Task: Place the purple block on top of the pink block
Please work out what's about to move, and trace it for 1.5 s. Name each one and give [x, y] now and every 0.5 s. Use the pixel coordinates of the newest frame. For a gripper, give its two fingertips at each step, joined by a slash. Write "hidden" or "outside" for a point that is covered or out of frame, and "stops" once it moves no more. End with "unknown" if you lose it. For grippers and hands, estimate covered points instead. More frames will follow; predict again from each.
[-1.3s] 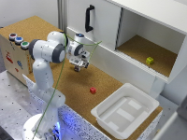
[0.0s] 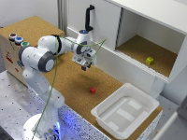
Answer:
purple block: [84, 68] [87, 75] [90, 82] [92, 85]
gripper: [87, 65]/[84, 64] [91, 71]/[87, 70] [93, 80]/[90, 78] [95, 82]/[92, 79]

